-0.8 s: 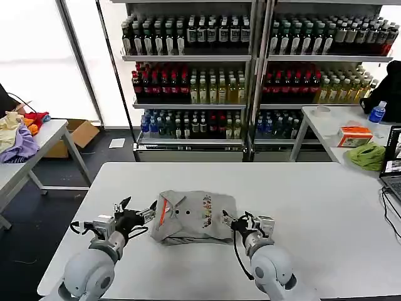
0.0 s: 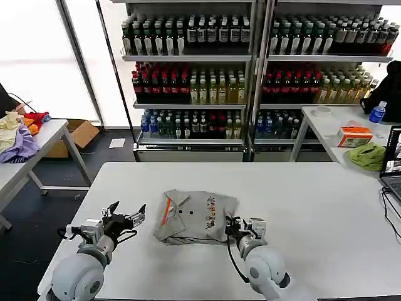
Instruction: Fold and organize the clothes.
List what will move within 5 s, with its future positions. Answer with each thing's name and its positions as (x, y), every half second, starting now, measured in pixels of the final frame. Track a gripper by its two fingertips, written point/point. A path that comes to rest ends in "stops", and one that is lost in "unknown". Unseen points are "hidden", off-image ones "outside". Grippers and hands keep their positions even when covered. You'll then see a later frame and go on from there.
folded gray polo shirt: (196, 218) (221, 218) (241, 214) stops
robot's left gripper: (122, 201)/(144, 203) (126, 203)/(148, 205) (130, 203)/(152, 204) (133, 205)/(155, 206) (133, 208)/(154, 209) (133, 211)/(155, 212) (134, 212)/(155, 213) (133, 213)/(155, 215) (130, 216)/(152, 217) (129, 214)/(151, 215) (131, 203)/(154, 203)
robot's right gripper: (228, 216)/(228, 216) (250, 214)/(250, 214) (261, 202)/(280, 201) (261, 196)/(282, 194) (255, 211)/(276, 209) (259, 220)/(280, 218) (261, 226)/(282, 225) (251, 219)/(272, 217) (233, 220)/(253, 217) (231, 225)/(251, 221) (256, 198)/(279, 196)

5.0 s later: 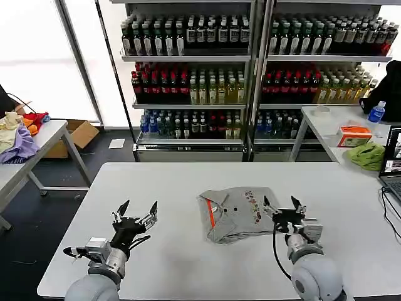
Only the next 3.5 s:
robot's left gripper: (131, 203)/(154, 203) (131, 195)/(155, 196) (123, 193)/(148, 193) (121, 192)/(144, 192) stops
robot's right gripper: (256, 198)/(279, 196) (285, 194)/(309, 196) (287, 195)/(312, 196) (285, 191)/(310, 192) (284, 192)/(310, 193) (286, 193)/(311, 194) (282, 194)/(307, 195) (285, 196)/(311, 196)

